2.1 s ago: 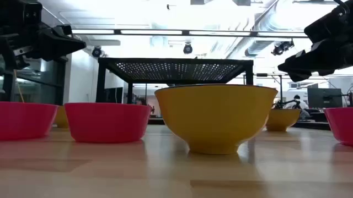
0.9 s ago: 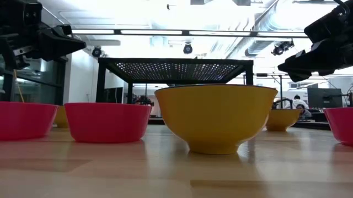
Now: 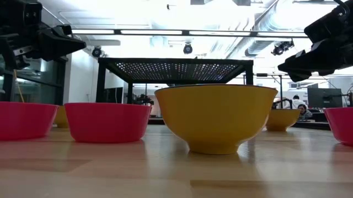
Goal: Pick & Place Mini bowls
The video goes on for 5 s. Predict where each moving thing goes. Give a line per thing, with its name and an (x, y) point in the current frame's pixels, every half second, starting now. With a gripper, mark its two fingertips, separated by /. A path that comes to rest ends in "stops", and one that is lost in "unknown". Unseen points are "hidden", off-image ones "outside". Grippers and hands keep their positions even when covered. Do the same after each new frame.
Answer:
robot's left gripper: (84, 47)/(84, 47) (84, 47)/(84, 47) (84, 47)/(84, 47) (88, 44)/(88, 44) (87, 24)/(87, 24) (82, 29)/(81, 29) (81, 45)/(78, 47) (77, 73)/(75, 72) (67, 94)/(67, 93) (70, 102)/(70, 101) (69, 108)/(69, 108)

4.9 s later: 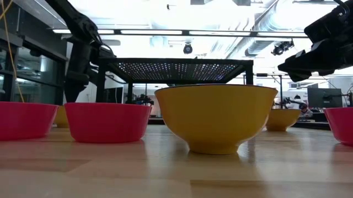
yellow bowl: (66, 117) (66, 117) (64, 117) (63, 112) (79, 86) (102, 62) (120, 43) (146, 42) (147, 48) (145, 54) (144, 56)
robot's left gripper: (70, 107)/(70, 107) (69, 109)/(68, 109) (67, 109)/(67, 109) (64, 101)/(64, 101) (81, 76)/(81, 76) (103, 51)/(103, 51) (114, 41)/(114, 41) (132, 40)/(132, 40) (133, 47)/(133, 47) (131, 52)/(131, 52) (129, 54)/(130, 53)

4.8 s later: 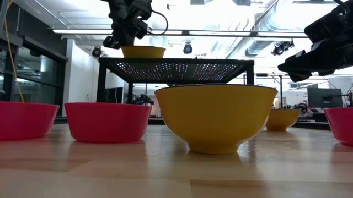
robot's left gripper: (130, 54)/(130, 54) (131, 55)/(134, 52) (131, 58)/(134, 54) (137, 47)/(139, 44) (128, 31)/(128, 27) (130, 12)/(127, 7) outside (9, 4)/outside outside outside outside

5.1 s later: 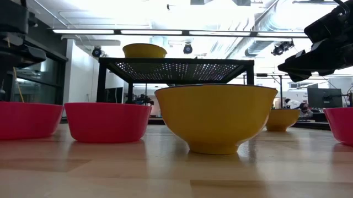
pink bowl: (21, 120) (23, 120) (23, 120) (23, 118) (21, 115) (43, 74) (135, 1) (200, 5) (202, 25) (203, 44) (204, 53)
robot's left gripper: outside outside outside outside outside outside outside outside (207, 18)/(207, 18) (201, 42)/(201, 42) (197, 58)/(197, 58)

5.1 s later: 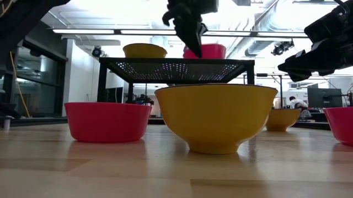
robot's left gripper: (197, 58)/(197, 58) (198, 58)/(197, 58) (200, 52)/(196, 51) (201, 43)/(197, 41) (198, 33)/(196, 29) (176, 10)/(172, 2) outside (144, 3)/outside (121, 66)/(108, 57) (118, 85)/(108, 83) (139, 36)/(133, 25)

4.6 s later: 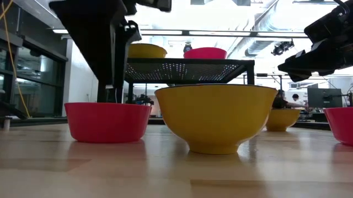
pink bowl: (108, 122) (108, 122) (108, 122) (108, 122) (108, 122) (109, 122) (110, 122) (121, 103) (145, 56) (169, 9) (190, 11)
robot's left gripper: (119, 81)/(109, 78) (136, 36)/(129, 26) (134, 35)/(122, 22) (91, 68)/(69, 59) (88, 91)/(63, 87) (90, 108)/(66, 107) (94, 123)/(70, 124) (88, 121)/(86, 121) (84, 52)/(84, 51) outside outside

